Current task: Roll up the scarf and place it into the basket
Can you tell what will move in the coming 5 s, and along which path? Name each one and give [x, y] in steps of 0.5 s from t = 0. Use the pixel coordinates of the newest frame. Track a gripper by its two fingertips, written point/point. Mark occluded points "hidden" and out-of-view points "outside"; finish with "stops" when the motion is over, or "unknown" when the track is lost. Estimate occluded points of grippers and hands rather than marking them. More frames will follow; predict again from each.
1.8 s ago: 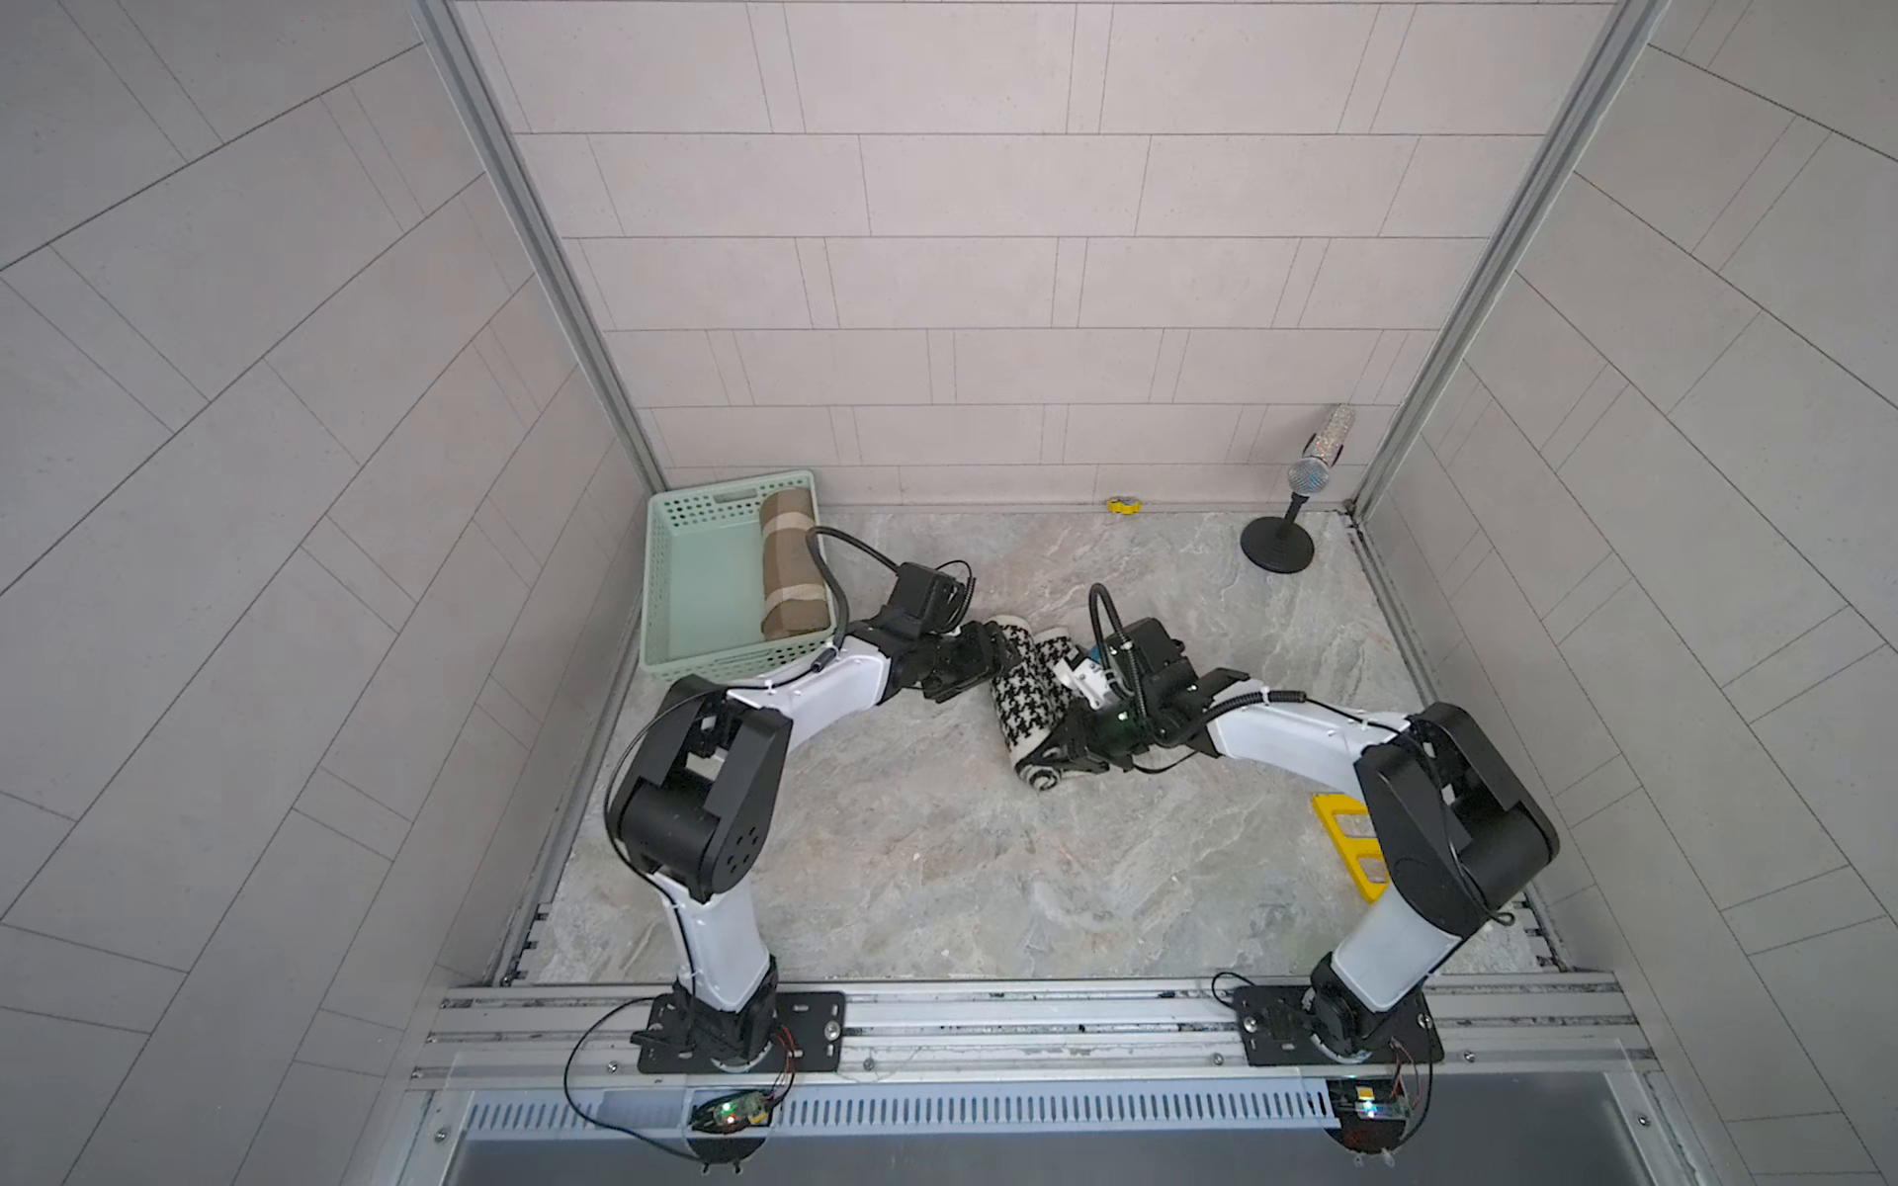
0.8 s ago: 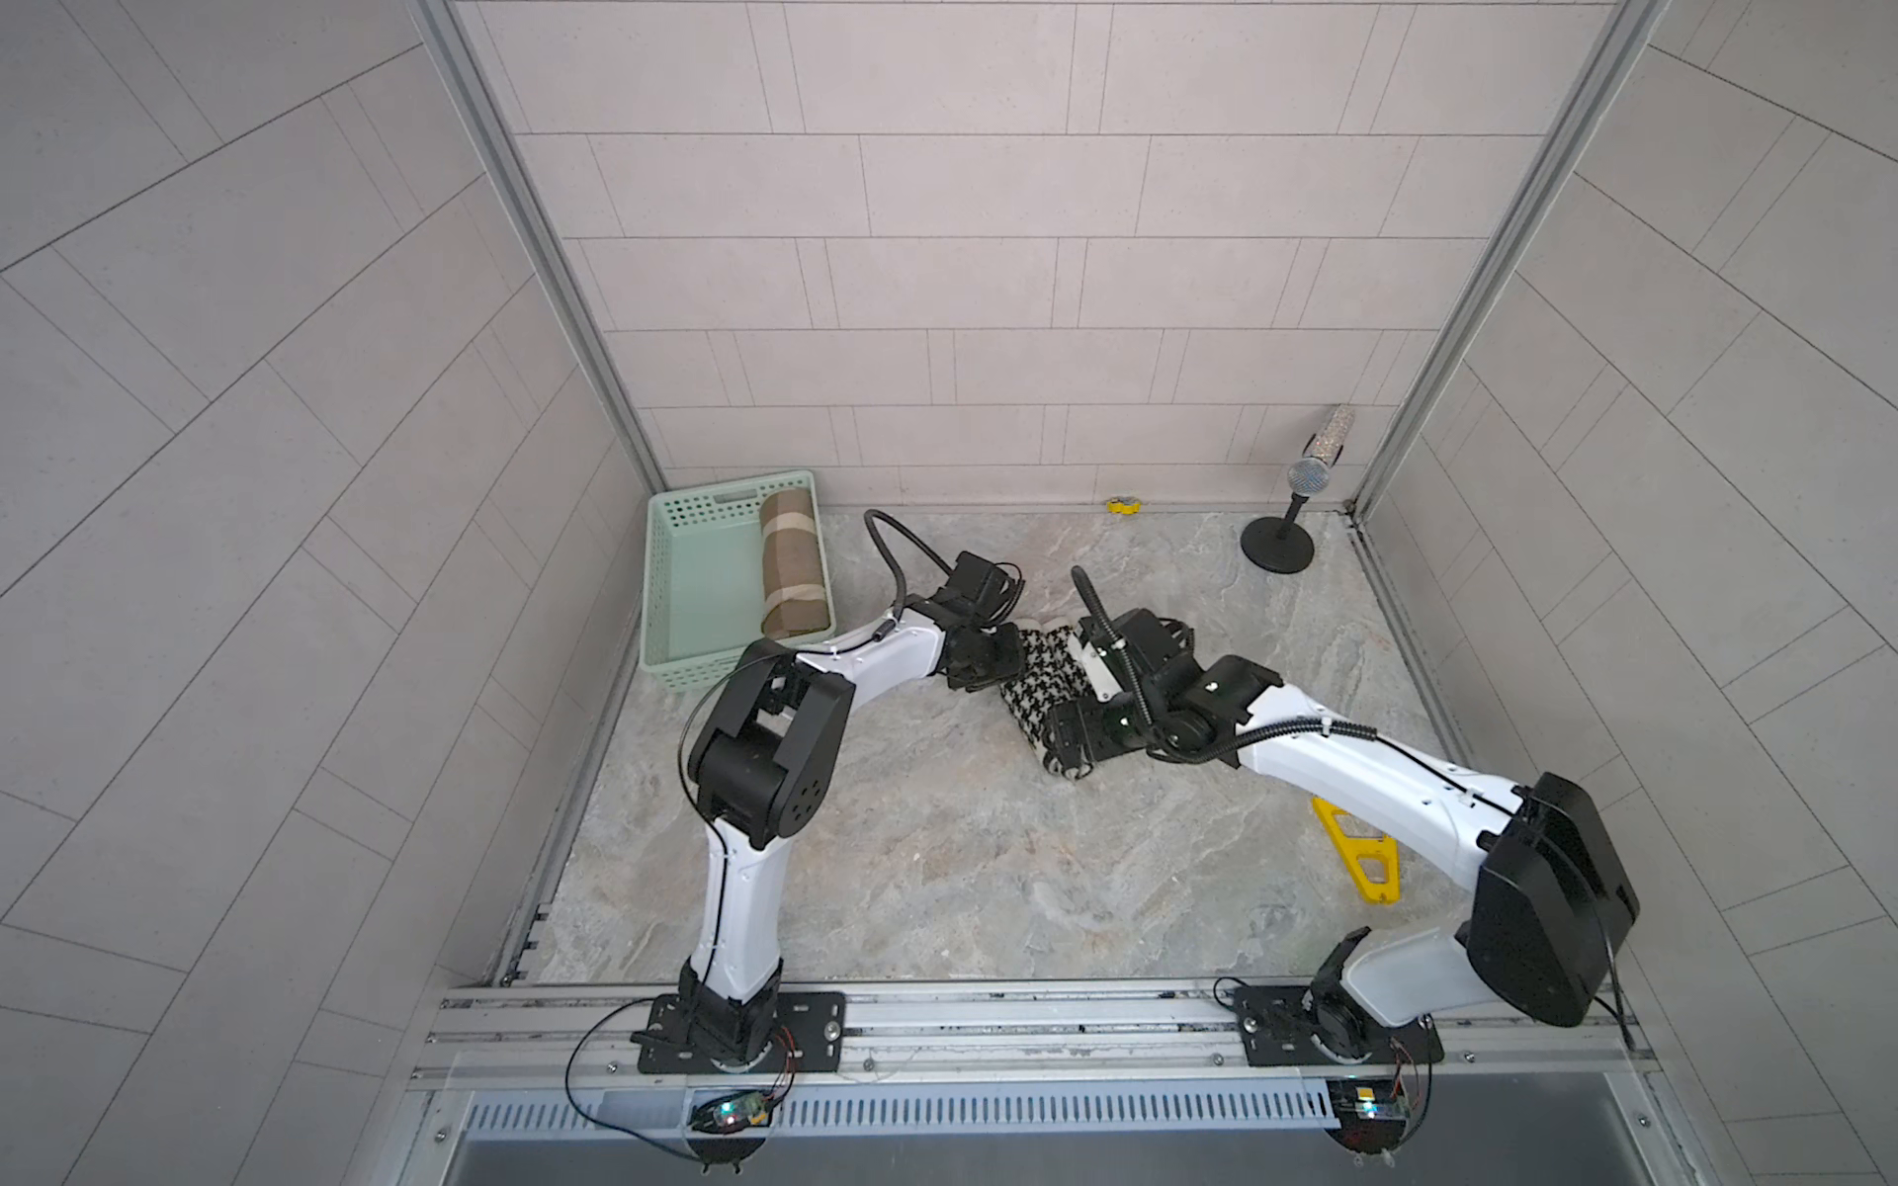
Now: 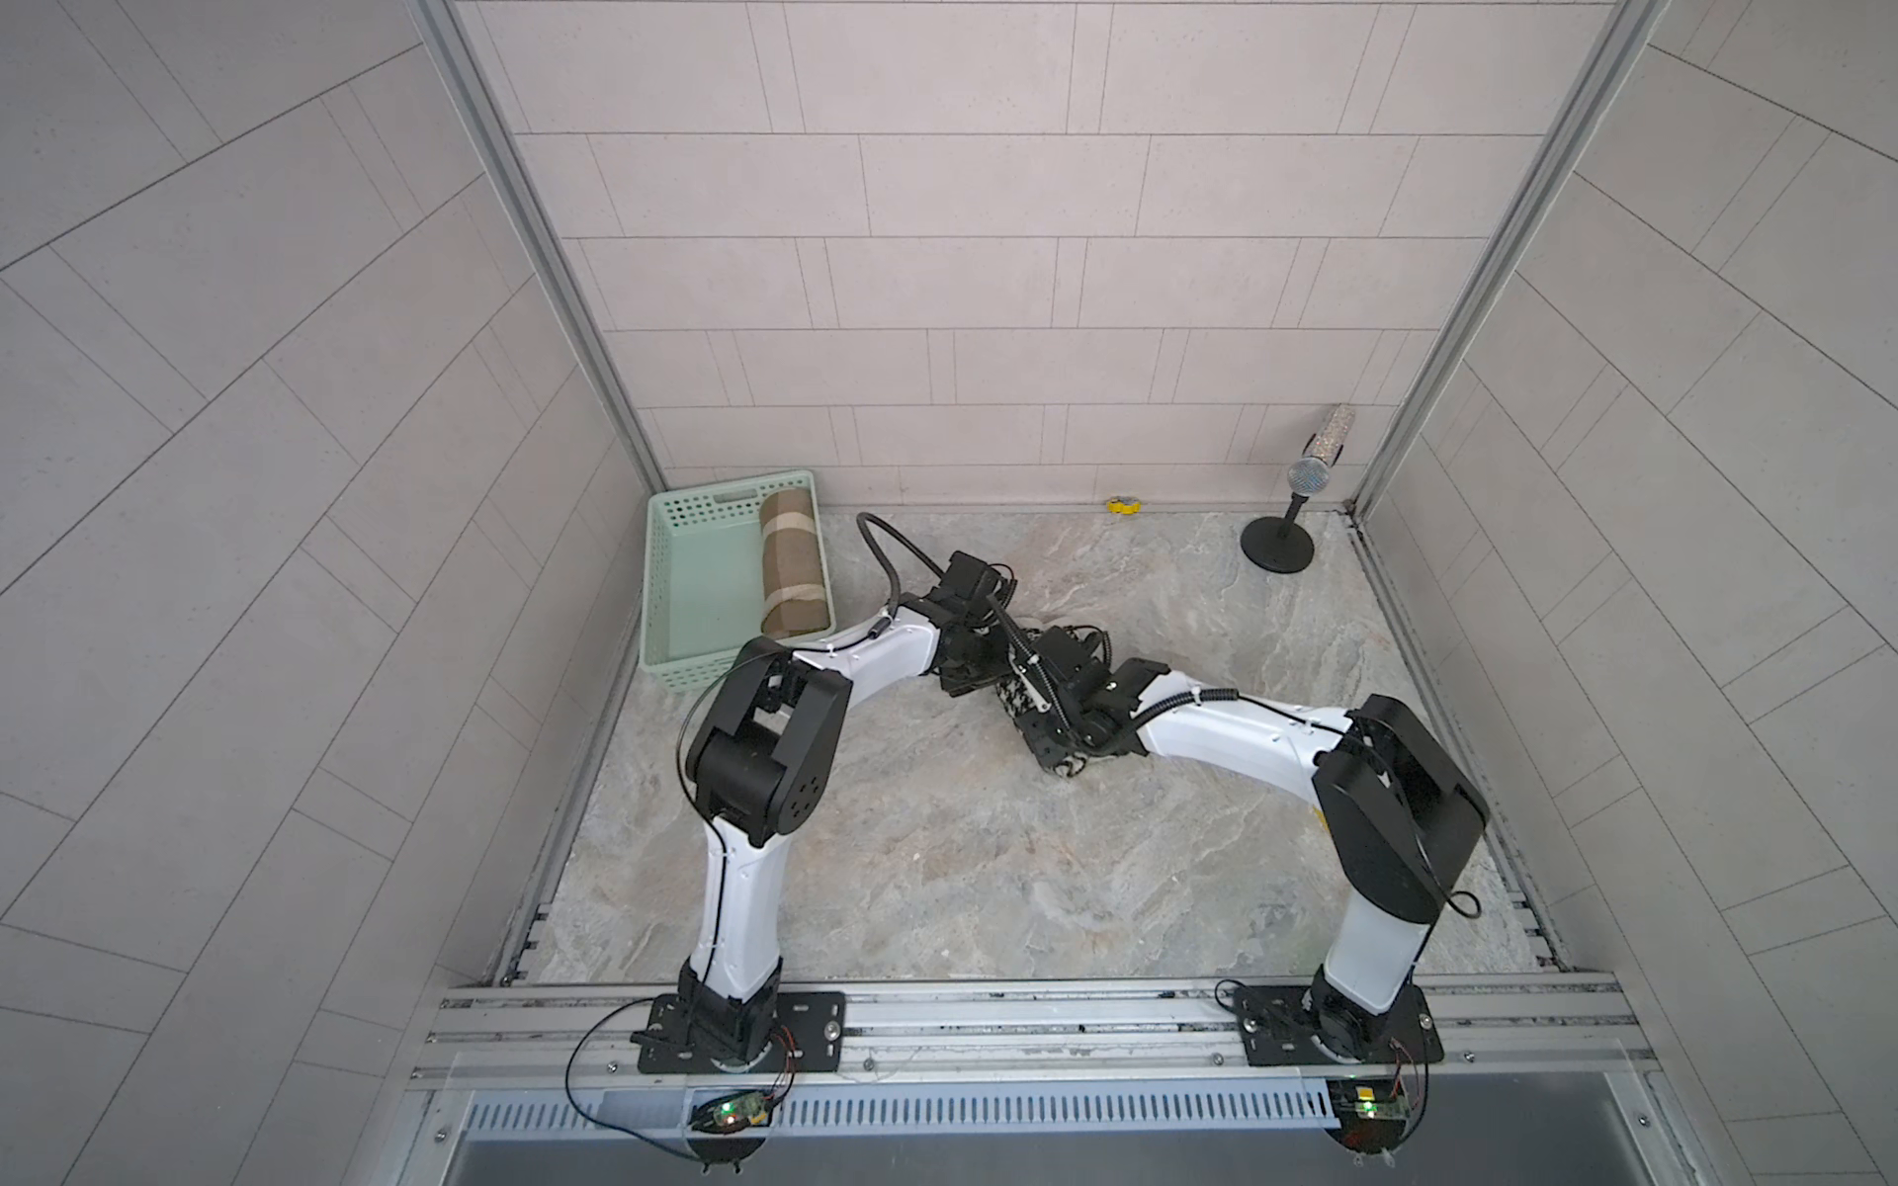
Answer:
black and white houndstooth scarf: [1044, 694] [1028, 705] [1029, 709] [1045, 704] [1050, 703] [1062, 695] [1062, 684] [1062, 677] [1062, 674] stops
left gripper: [1011, 676]/[1017, 652] [992, 688]/[992, 660] [998, 694]/[995, 666] [1021, 692]/[1018, 667] [1026, 691]/[1023, 667] [1033, 688]/[1028, 662] [1052, 681]/[1046, 654] [1058, 674]/[1052, 650] stops
right gripper: [1050, 765]/[1029, 729] [1048, 771]/[1039, 737] [1059, 774]/[1056, 741] [1074, 748]/[1073, 716] [1068, 732]/[1068, 700] [1102, 737]/[1100, 705] [1097, 734]/[1097, 703] [1087, 725]/[1090, 696] [1081, 719]/[1084, 692] stops

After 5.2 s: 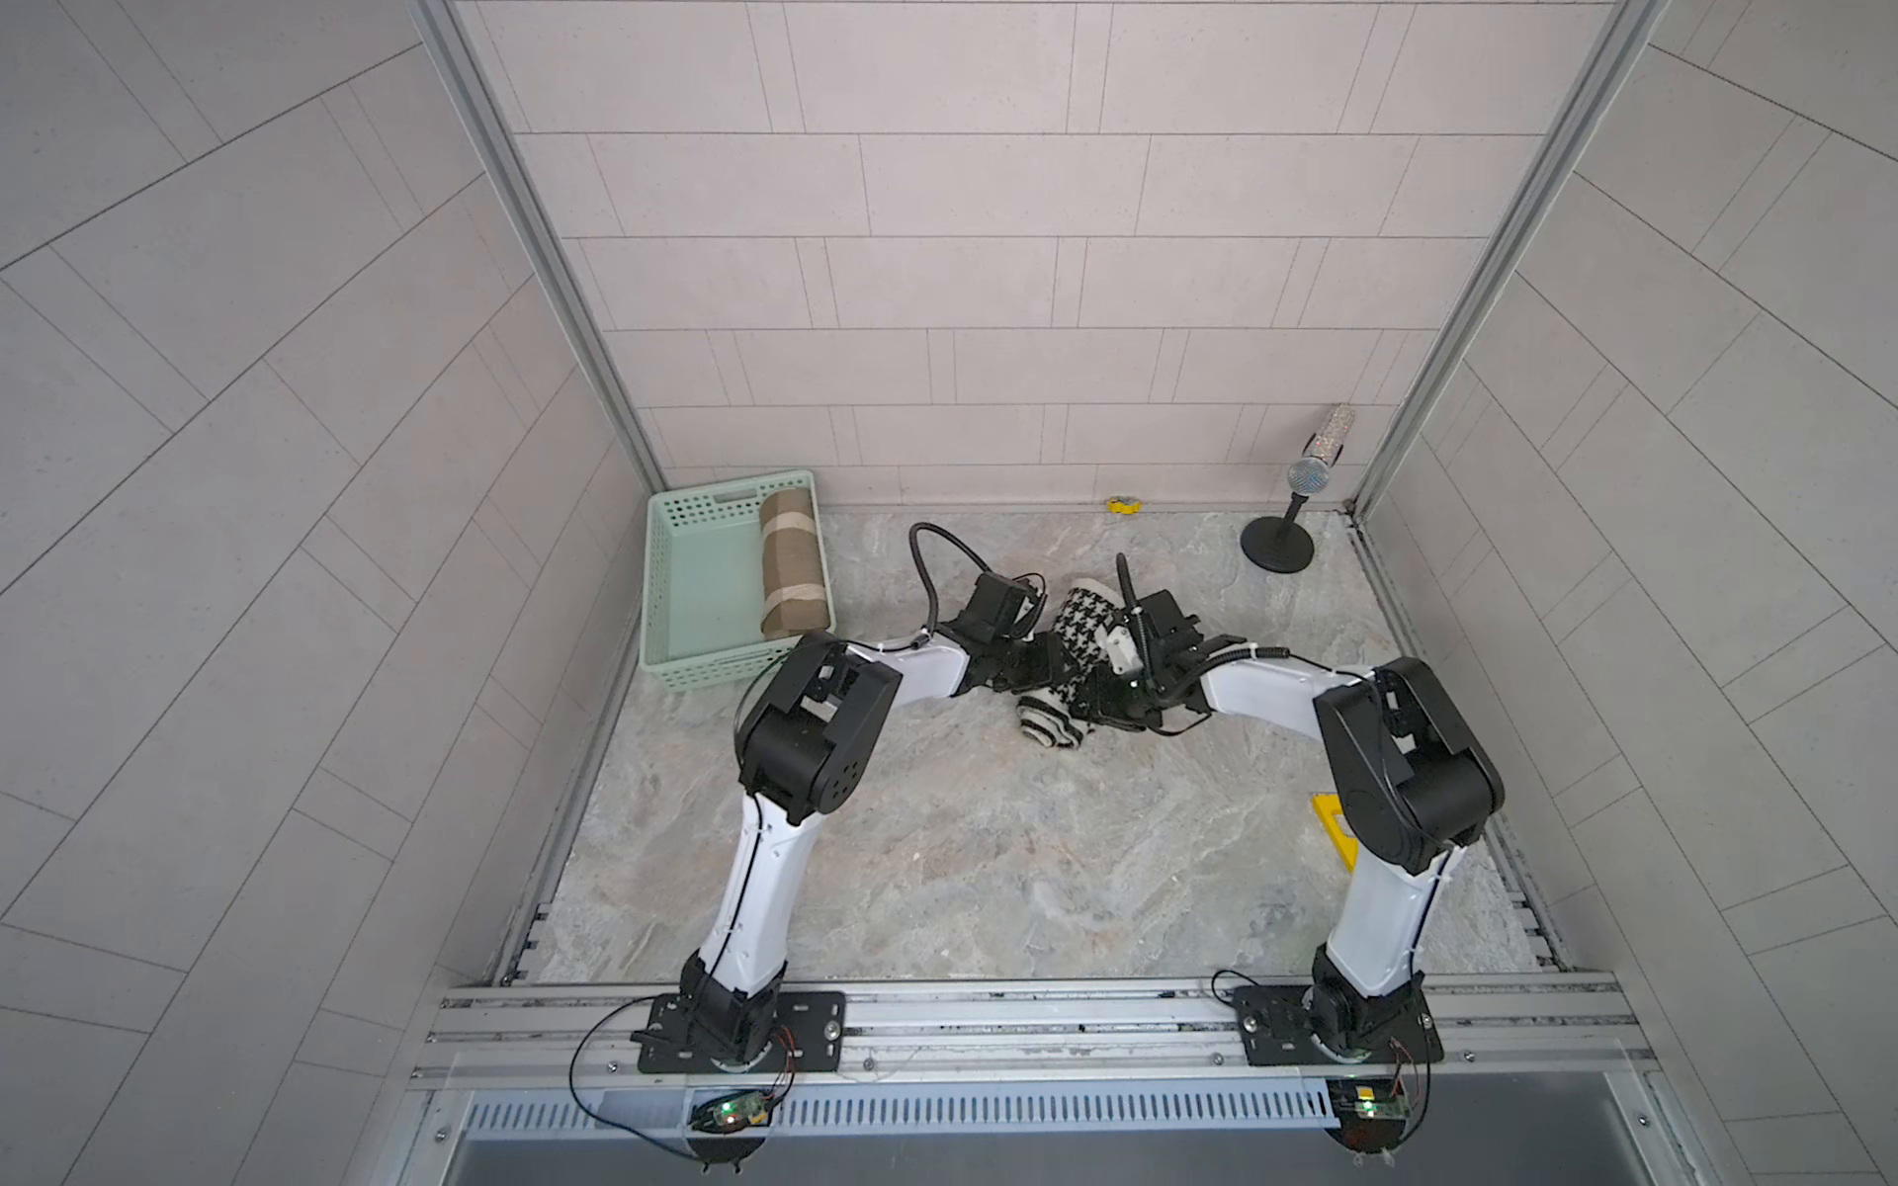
black and white houndstooth scarf: [1071, 661] [1059, 646] [949, 537] [747, 516] [732, 572] [724, 581] stops
left gripper: [1068, 667]/[1065, 643] [1044, 652]/[1047, 629] [934, 557]/[937, 531] [739, 537]/[732, 513] [721, 578]/[715, 554] [721, 587]/[712, 563] [718, 569]/[709, 543] [750, 624]/[738, 590] [783, 679]/[768, 637] [800, 688]/[789, 649] [817, 697]/[809, 660]
right gripper: [1074, 715]/[1079, 688] [1103, 706]/[1103, 682] [1183, 694]/[1174, 658] [1213, 715]/[1210, 670] [1225, 720]/[1225, 670] [1222, 720]/[1222, 670] [1222, 720]/[1222, 670] [1250, 726]/[1254, 676] [1278, 732]/[1287, 682] [1262, 733]/[1271, 685] [1246, 735]/[1255, 689]

